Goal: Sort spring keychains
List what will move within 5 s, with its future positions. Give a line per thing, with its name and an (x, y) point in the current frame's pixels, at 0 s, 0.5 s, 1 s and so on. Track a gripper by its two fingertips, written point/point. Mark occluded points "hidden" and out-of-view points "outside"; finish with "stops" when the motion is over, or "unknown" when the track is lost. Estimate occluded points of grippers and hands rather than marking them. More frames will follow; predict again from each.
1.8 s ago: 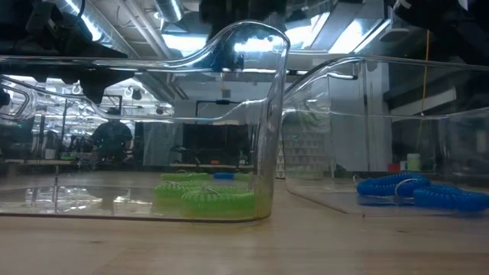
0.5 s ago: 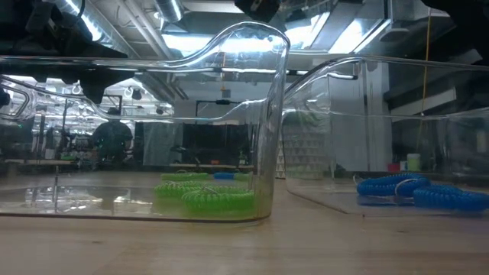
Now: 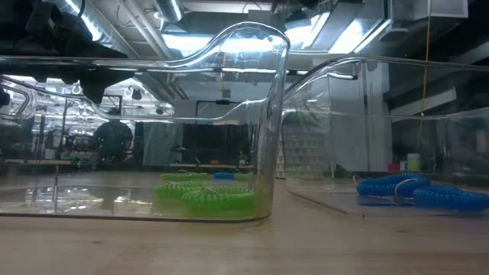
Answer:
blue spring keychain: hidden (394, 0) (419, 66) (413, 118) (426, 163) (436, 176) stops
robot's right gripper: outside outside (427, 1)/(426, 2) (413, 37)/(413, 38) (414, 28)/(404, 42) (408, 22)/(396, 42) outside/(357, 19) outside outside/(272, 14) (259, 1)/(259, 12) (232, 29)/(234, 38)

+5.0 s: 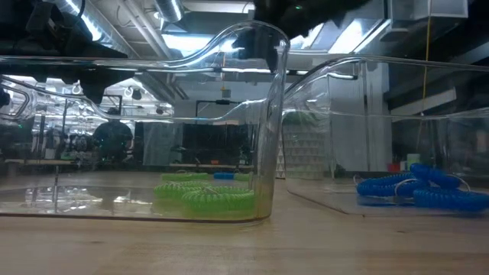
green spring keychain: (196, 176) (196, 176) (196, 176) (196, 176) (196, 176) (198, 174) (200, 172) (199, 158) (197, 141) (196, 128) hidden
robot's right gripper: (232, 29)/(234, 38) (223, 61)/(225, 67) (218, 96)/(216, 100) (200, 116)/(199, 118) (204, 150)/(203, 150) (208, 159)/(209, 161) (217, 162)/(220, 167) (219, 166)/(220, 167) (217, 151)/(217, 152) (202, 77)/(202, 78) (202, 3)/(202, 4)

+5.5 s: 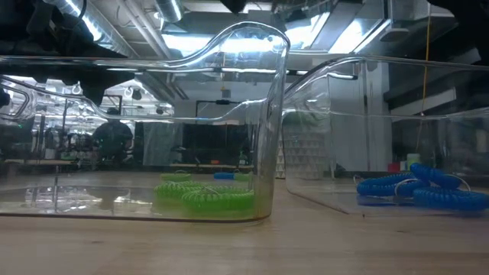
green spring keychain: hidden hidden hidden hidden (239, 106) (242, 141) (244, 176) stops
robot's right gripper: outside outside outside outside (267, 14)/(264, 21) outside/(242, 20) outside (204, 25)/(203, 38) (215, 82)/(217, 87) (223, 129)/(225, 131) (222, 133)/(226, 136)

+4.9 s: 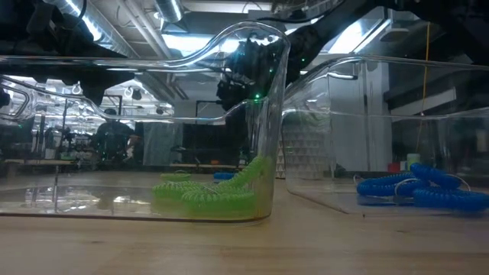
blue spring keychain: (225, 176) (225, 176) (225, 176) (220, 176) (207, 154) (202, 84) (221, 60) (241, 22) (270, 0) hidden (397, 2)
robot's right gripper: (224, 133)/(227, 134) (226, 150)/(229, 152) (230, 162)/(232, 163) (236, 164)/(236, 165) (216, 131)/(216, 131) (204, 66)/(204, 66) (222, 32)/(222, 32) outside outside outside outside

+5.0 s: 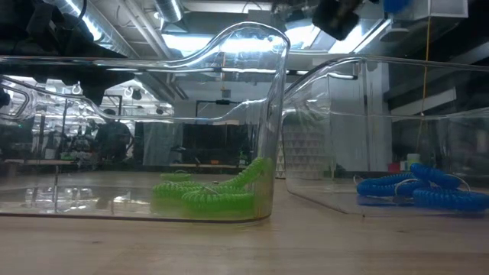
blue spring keychain: (397, 2) (474, 27) (442, 67) (439, 88) (477, 169) (483, 186) (486, 193) stops
robot's right gripper: outside outside outside outside outside outside outside outside/(276, 5) (259, 92)/(256, 93) (262, 121)/(261, 124) (265, 138)/(266, 140)

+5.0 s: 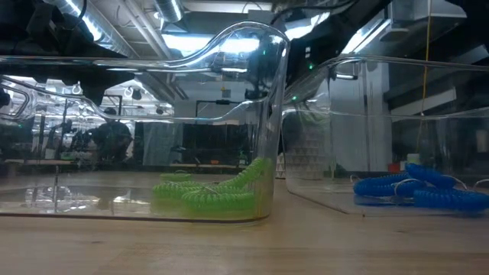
green spring keychain: hidden hidden hidden hidden hidden hidden hidden (241, 154) (237, 101) (233, 40) (231, 8)
robot's right gripper: (265, 138)/(266, 140) (271, 159)/(271, 160) (272, 160)/(272, 160) (254, 146)/(253, 147) (247, 150)/(246, 151) (255, 161)/(255, 162) (255, 160)/(256, 161) (250, 133)/(250, 134) (238, 77)/(238, 78) (229, 2)/(229, 3) outside

